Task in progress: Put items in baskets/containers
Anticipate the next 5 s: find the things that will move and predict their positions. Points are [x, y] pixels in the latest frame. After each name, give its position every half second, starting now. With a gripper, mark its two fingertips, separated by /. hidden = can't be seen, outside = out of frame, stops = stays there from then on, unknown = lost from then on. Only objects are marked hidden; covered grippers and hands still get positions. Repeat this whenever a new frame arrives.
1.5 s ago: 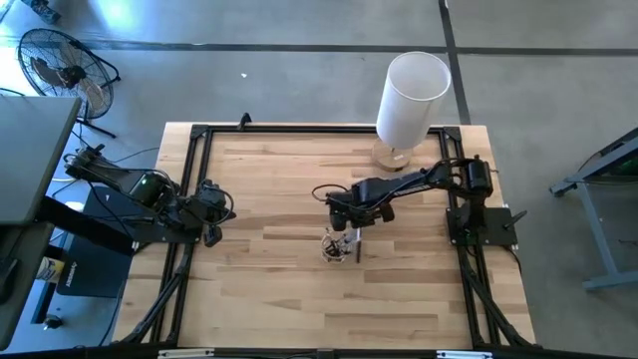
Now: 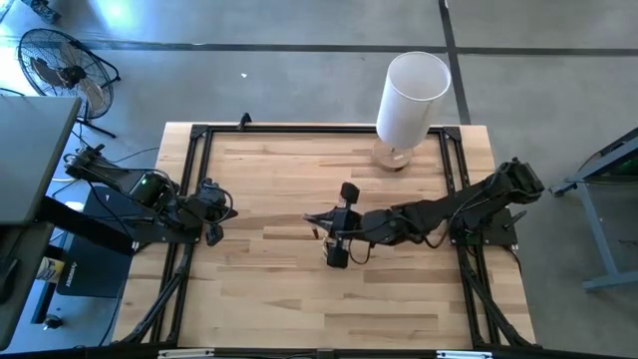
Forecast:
gray marker pen: [313, 225] [319, 229] [325, 233] [329, 238] stops
robot's left gripper: [237, 213]/[237, 213] [238, 212]/[238, 212] [238, 213]/[238, 213] [238, 213]/[238, 213] [238, 212]/[238, 212] [238, 211]/[238, 211] [249, 213]/[249, 213] [251, 225]/[251, 225] [257, 220]/[257, 220] [251, 205]/[251, 205] [253, 208]/[253, 208]
robot's right gripper: [312, 217]/[312, 217] [314, 225]/[314, 225] [327, 224]/[327, 224] [327, 234]/[328, 231] [328, 238]/[330, 228] [354, 223]/[354, 217] [363, 218]/[363, 218] [361, 212]/[361, 211] [359, 207]/[359, 207] [361, 209]/[361, 209] [363, 212]/[363, 212]

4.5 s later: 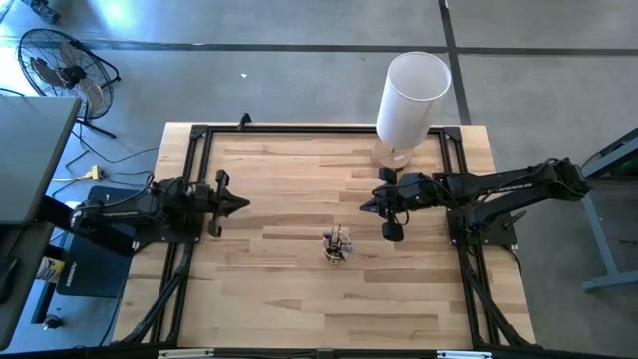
robot's right gripper: [361, 209]/[361, 209] [363, 212]/[363, 212] [377, 217]/[377, 217] [398, 219]/[398, 219] stops

